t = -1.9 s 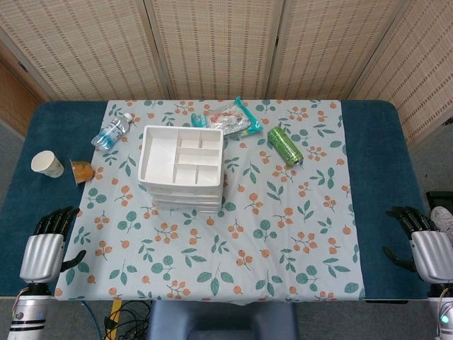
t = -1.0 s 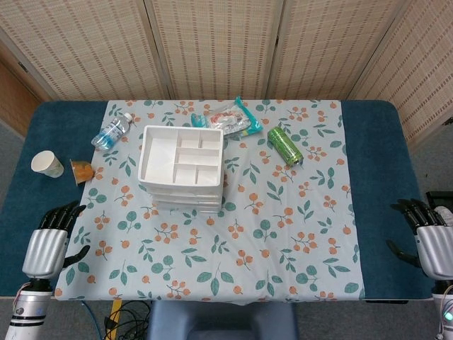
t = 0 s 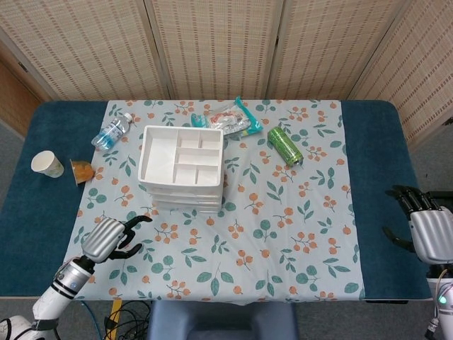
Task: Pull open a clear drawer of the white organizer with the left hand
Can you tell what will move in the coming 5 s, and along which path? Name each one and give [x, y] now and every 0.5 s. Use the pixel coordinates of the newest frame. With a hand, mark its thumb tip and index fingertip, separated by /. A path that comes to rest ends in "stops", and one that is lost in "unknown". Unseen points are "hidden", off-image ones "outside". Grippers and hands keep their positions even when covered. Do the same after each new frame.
left hand: [141, 245]/[151, 220] [171, 248]/[180, 210] [185, 240]/[192, 202] [186, 234]/[189, 196] [189, 231]/[190, 194] [192, 228]/[193, 194] [193, 227]/[195, 194] [194, 227]/[195, 195] [195, 226]/[197, 195] [193, 226]/[197, 197] [191, 229]/[197, 200]
right hand: [384, 228]/[386, 192] [384, 230]/[386, 195] [384, 234]/[387, 199] [384, 235]/[388, 200] [387, 235]/[390, 200] [389, 236]/[393, 200] [391, 236]/[395, 201] [391, 237]/[396, 201] [392, 237]/[397, 201] [390, 236]/[395, 201] [388, 236]/[392, 201]

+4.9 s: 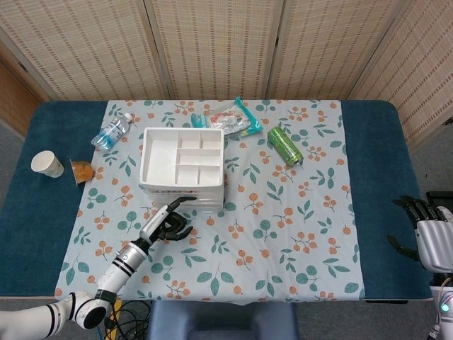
white organizer: [183, 169] [183, 170] [183, 171] [183, 171] [183, 171] [183, 171] [183, 171] [184, 172] [186, 173] [187, 175] [188, 177]
clear drawer: [183, 178] [183, 183] [183, 186] [183, 186] [183, 186] [183, 186] [183, 186] [184, 189] [186, 197] [186, 205] [186, 214]
short red-tipped pencil: hidden hidden [182, 196] [182, 196] [182, 196] [182, 196] [182, 197] [183, 199] [184, 206] [183, 212] [183, 221]
left hand: [192, 227]/[197, 198] [190, 233]/[196, 204] [189, 237]/[194, 207] [184, 240]/[188, 206] [173, 240]/[180, 202] [170, 233]/[179, 198] [170, 229]/[180, 201] [172, 229]/[184, 205] [170, 237]/[184, 214] [167, 244]/[183, 222] [164, 252]/[181, 231]

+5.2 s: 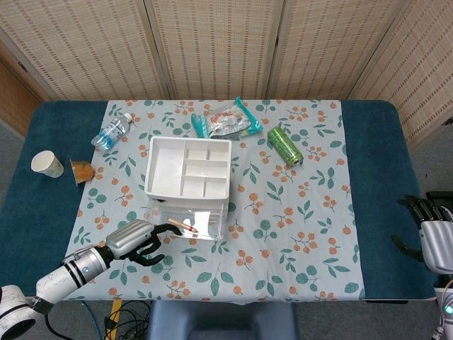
left hand: [163, 256]/[180, 234] [162, 262]/[181, 240] [161, 256]/[179, 233] [159, 232]/[171, 218] [169, 217]/[178, 209] [173, 222]/[183, 214] [172, 226]/[184, 217] [171, 228]/[186, 218] [172, 228]/[187, 218] [174, 228]/[189, 218] [177, 228]/[192, 218]
right hand: [392, 236]/[398, 200] [393, 236]/[399, 201] [395, 234]/[401, 200] [399, 228]/[403, 193] [399, 226]/[403, 190] [399, 227]/[404, 191] [400, 223]/[405, 186] [399, 225]/[405, 188] [400, 226]/[407, 190] [402, 227]/[409, 191] [403, 227]/[411, 191]

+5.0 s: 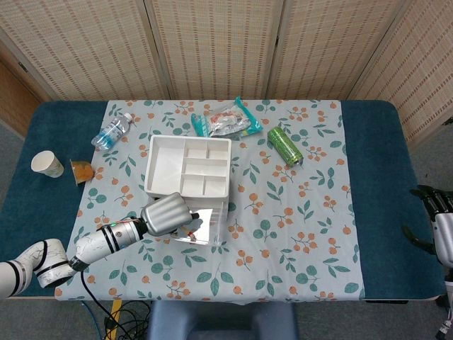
short red-tipped pencil: [183, 228] [183, 227] [189, 226] [191, 226] [191, 226] [190, 226] [185, 223] [176, 217] [155, 216] [125, 212] [126, 229]
left hand: [177, 228]/[192, 218] [179, 229]/[194, 220] [182, 229]/[195, 221] [184, 229]/[197, 222] [186, 229]/[197, 223] [184, 228]/[196, 221] [180, 224]/[192, 218] [171, 220]/[182, 212] [149, 217]/[156, 209] [122, 216]/[129, 208] [123, 233]/[130, 226]

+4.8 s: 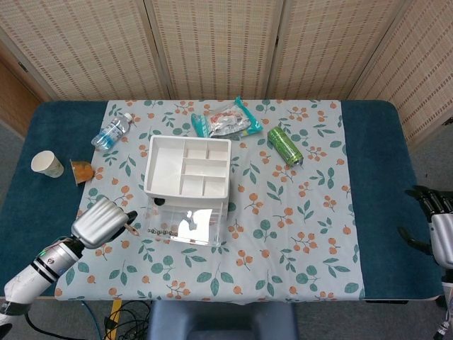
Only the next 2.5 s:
short red-tipped pencil: [125, 225] [126, 236] [133, 247] [147, 249] [157, 243] [163, 236]
left hand: [122, 229]/[130, 222] [123, 240]/[130, 233] [131, 251]/[138, 245] [145, 254]/[153, 248] [139, 249]/[149, 240] [130, 244]/[142, 232]

